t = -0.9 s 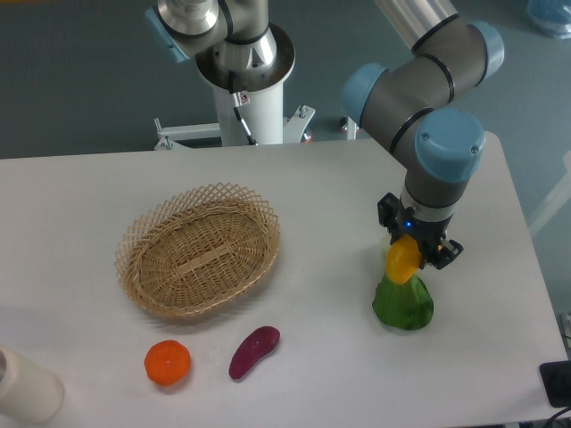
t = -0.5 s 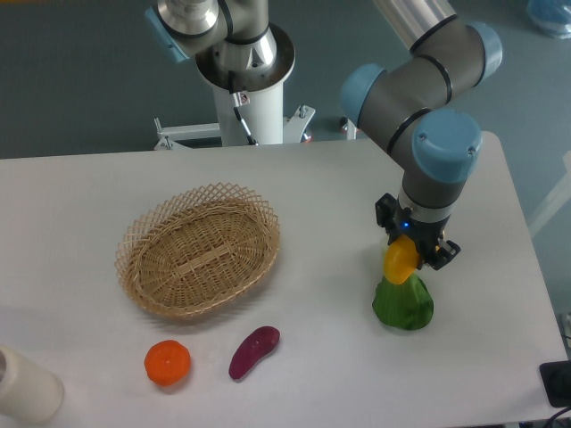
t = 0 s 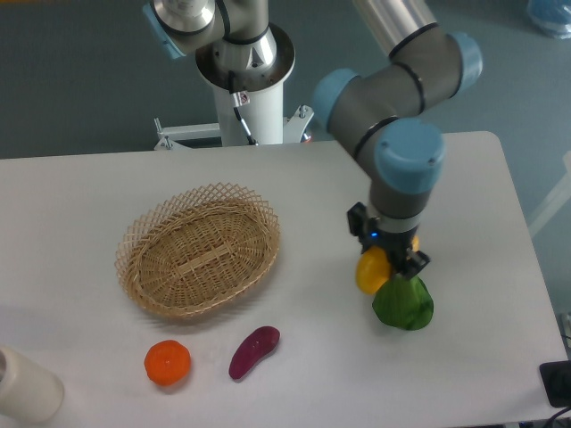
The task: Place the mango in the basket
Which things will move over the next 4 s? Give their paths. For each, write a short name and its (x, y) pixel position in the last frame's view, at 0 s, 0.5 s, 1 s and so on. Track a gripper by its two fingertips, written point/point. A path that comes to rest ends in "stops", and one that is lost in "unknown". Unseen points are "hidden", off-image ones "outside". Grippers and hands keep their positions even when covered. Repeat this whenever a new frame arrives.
yellow mango: (385, 262) (309, 264) (248, 254) (217, 247) (198, 255) (191, 264) stops
gripper: (392, 271)/(370, 254) (311, 276)/(292, 257) (245, 265)/(231, 246) (218, 258)/(204, 236) (197, 262)/(182, 232) (202, 265)/(182, 228) (287, 271)/(254, 240) (372, 273)/(328, 248) (439, 267)/(394, 240)

